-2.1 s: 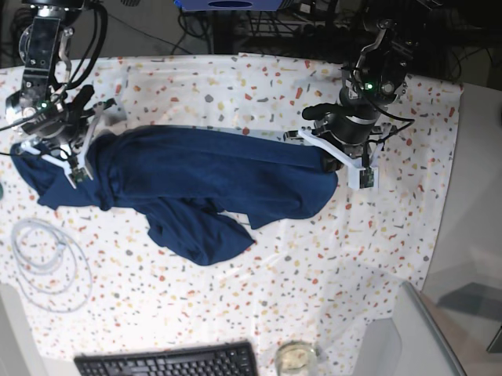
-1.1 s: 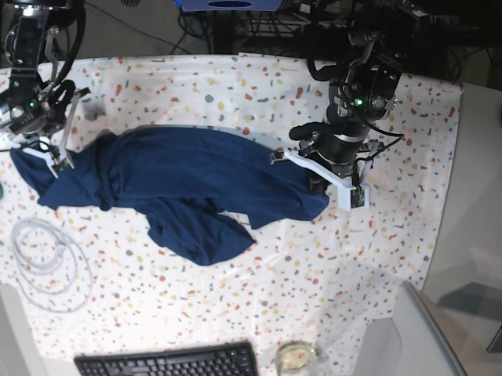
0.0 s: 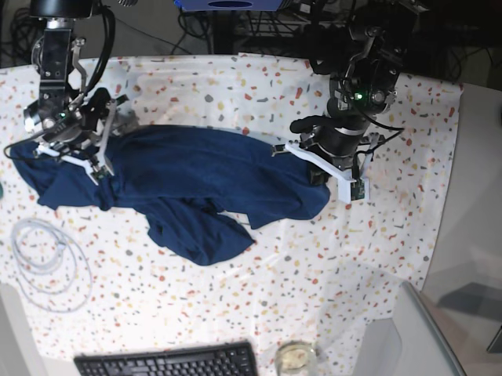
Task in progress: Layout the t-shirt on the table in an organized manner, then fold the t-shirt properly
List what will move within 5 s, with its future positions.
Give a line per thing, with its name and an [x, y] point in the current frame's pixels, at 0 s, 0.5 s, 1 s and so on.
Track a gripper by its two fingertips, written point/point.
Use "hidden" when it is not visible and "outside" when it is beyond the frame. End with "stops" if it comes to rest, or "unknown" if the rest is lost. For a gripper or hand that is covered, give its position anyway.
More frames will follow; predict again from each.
robot's left gripper: [322, 181]/[320, 181] [322, 182]/[321, 182] [324, 182]/[323, 182] [323, 184]/[322, 184] [319, 184]/[318, 184] [323, 175]/[321, 175] [323, 176]/[322, 176] [321, 176]/[320, 176] [320, 173]/[319, 173] [317, 163]/[315, 163] [318, 163]/[316, 163]
robot's right gripper: [109, 132]/[81, 146] [115, 149]/[88, 160] [85, 149]/[83, 150] [6, 161]/[6, 161] [80, 248]/[79, 249] [96, 161]/[65, 179] [87, 157]/[86, 157] [10, 203]/[9, 203] [126, 268]/[105, 287] [67, 215]/[41, 219] [52, 208]/[46, 208]

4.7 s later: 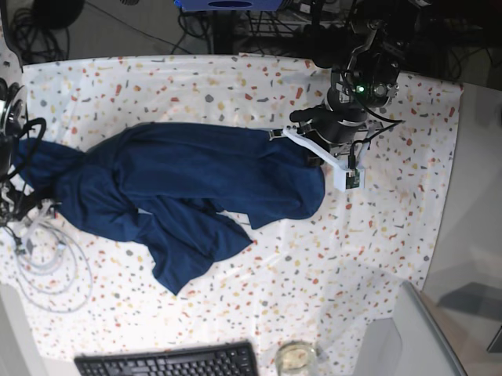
blue t-shirt: [182, 184] [182, 184] [181, 183] [182, 164] [182, 157] [182, 157] [183, 157] [180, 159] [164, 179] [142, 244] [116, 313]
robot's left gripper: [317, 163]/[315, 163] [318, 168]/[317, 168] [338, 144]/[337, 144] [371, 106]/[370, 106] [361, 106]/[360, 106] [361, 110]/[360, 110] [361, 110]/[360, 110] [361, 109]/[360, 110] [326, 199]/[324, 199] [305, 363]/[303, 363] outside
robot's right gripper: [51, 214]/[25, 216] [45, 206]/[44, 206] outside [10, 91]/[9, 91] [16, 90]/outside [34, 97]/[2, 93] [59, 92]/[28, 90] [54, 91]/[52, 90] [4, 174]/[2, 174] outside outside

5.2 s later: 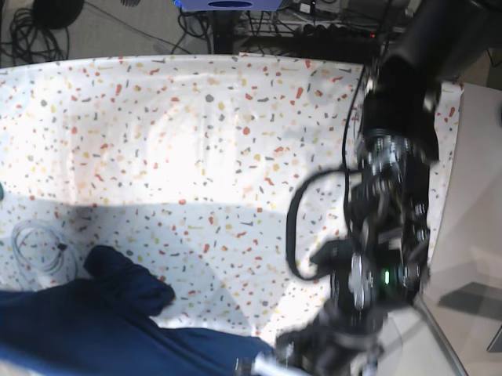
blue t-shirt: [106, 341] [149, 231] [154, 213] [152, 199] [158, 183] [165, 174] stops
robot's left gripper: outside [319, 185]/[317, 185] [331, 140]/[329, 140] [333, 129]/[332, 129] [371, 110]/[369, 110] [363, 95]/[362, 95] [365, 90]/[360, 91] [390, 103]/[359, 112] [336, 157]/[310, 167] [346, 130]/[346, 131] [353, 102]/[324, 112]
robot's right gripper: outside [52, 140]/[50, 140] [35, 107]/[33, 107] [17, 88]/[15, 88] [11, 86]/[9, 86] [18, 73]/[16, 73] stops

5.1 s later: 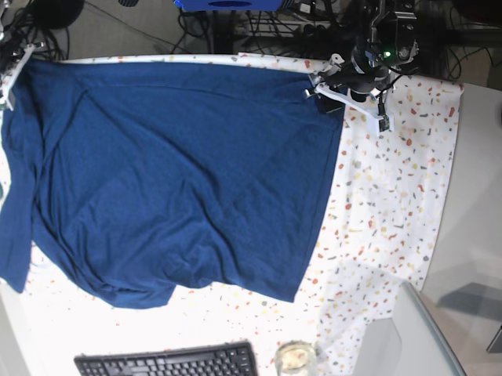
blue t-shirt: [165, 172] [165, 172] [165, 172] [165, 172] [165, 172] [164, 172] [162, 172] [162, 172] [162, 172] [162, 172] [155, 228]
robot's left gripper: [355, 101]/[327, 111] [353, 113]/[327, 122] [347, 113]/[331, 118] [348, 112]/[331, 118] [349, 110]/[320, 120] [328, 111]/[320, 114] [328, 113]/[327, 113] [355, 102]/[333, 110] [333, 99]/[310, 106] [325, 104]/[324, 104] [329, 198]/[328, 198]
robot's right gripper: [18, 72]/[16, 73] [18, 72]/[16, 73] [18, 72]/[16, 73] [18, 72]/[16, 73] [18, 72]/[16, 73] [15, 71]/[13, 71] [14, 74]/[12, 74] [14, 78]/[12, 78] [14, 79]/[12, 80] [14, 79]/[12, 80] outside

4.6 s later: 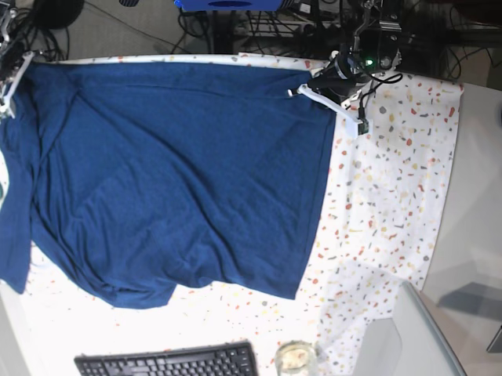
blue t-shirt: [162, 172] [154, 242] [145, 311] [145, 312] [160, 223] [171, 196] [171, 192] [169, 191] stops
robot's left gripper: [326, 104]/[325, 105] [329, 229]/[328, 230] outside outside [371, 161]/[370, 162] [388, 127]/[387, 127] [383, 109]/[382, 110] [444, 110]/[421, 124] [355, 161]/[355, 161] [368, 152]/[368, 152] [373, 188]/[373, 188]
robot's right gripper: [14, 79]/[12, 80] outside outside outside [38, 131]/[36, 132] [36, 103]/[34, 103] [30, 106]/[14, 109] [12, 142]/outside [17, 158]/[17, 158] [12, 137]/[12, 137] outside

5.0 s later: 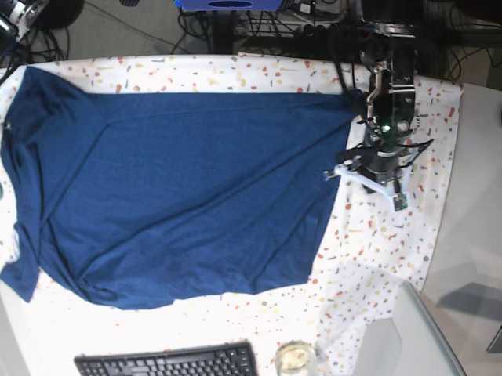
robot's left gripper: [373, 188]/[373, 188] [330, 181]/[330, 181] [365, 191]/[365, 191] [337, 209]/[337, 209] [382, 137]/[382, 137] [411, 118]/[411, 118] stops
robot's right gripper: outside [21, 140]/[20, 140] [15, 138]/[14, 138] [1, 156]/[1, 156] [29, 182]/[10, 182] [45, 205]/[27, 205] [38, 202]/[37, 202] [48, 197]/[25, 199] [43, 198]/[43, 198] [31, 208]/[31, 208] [42, 188]/[41, 188]

